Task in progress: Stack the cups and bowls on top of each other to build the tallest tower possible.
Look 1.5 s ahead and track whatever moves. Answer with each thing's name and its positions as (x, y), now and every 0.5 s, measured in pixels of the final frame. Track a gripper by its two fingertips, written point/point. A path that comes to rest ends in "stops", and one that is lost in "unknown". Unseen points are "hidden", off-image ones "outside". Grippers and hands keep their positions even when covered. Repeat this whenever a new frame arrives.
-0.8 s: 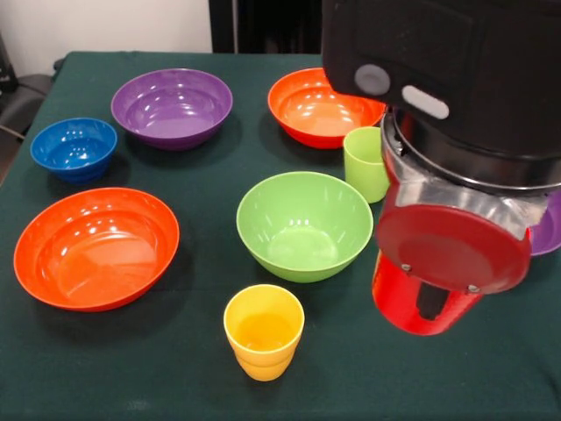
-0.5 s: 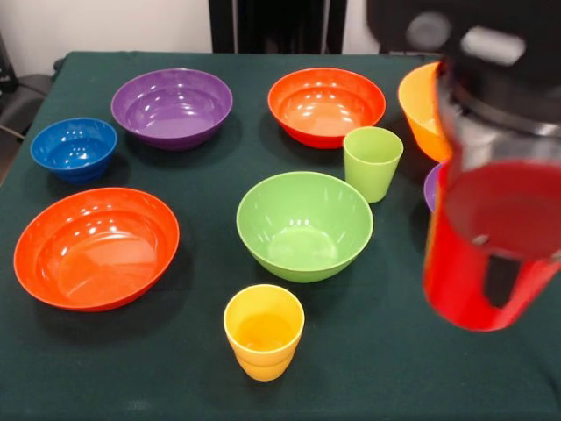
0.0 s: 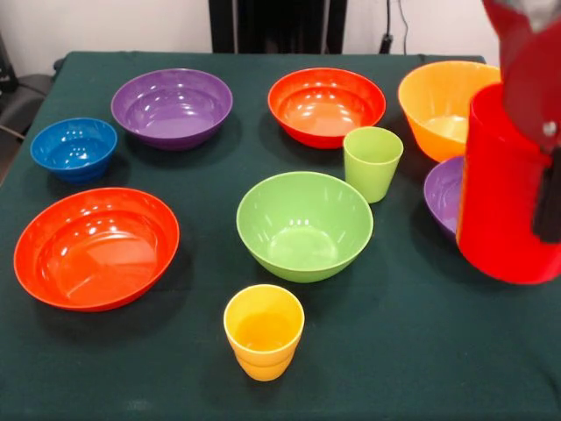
red cup: (536, 180) (478, 172) (427, 182) (387, 197)
gripper: outside (506, 186)/(506, 186) (422, 207)/(422, 207) (394, 217)/(394, 217)

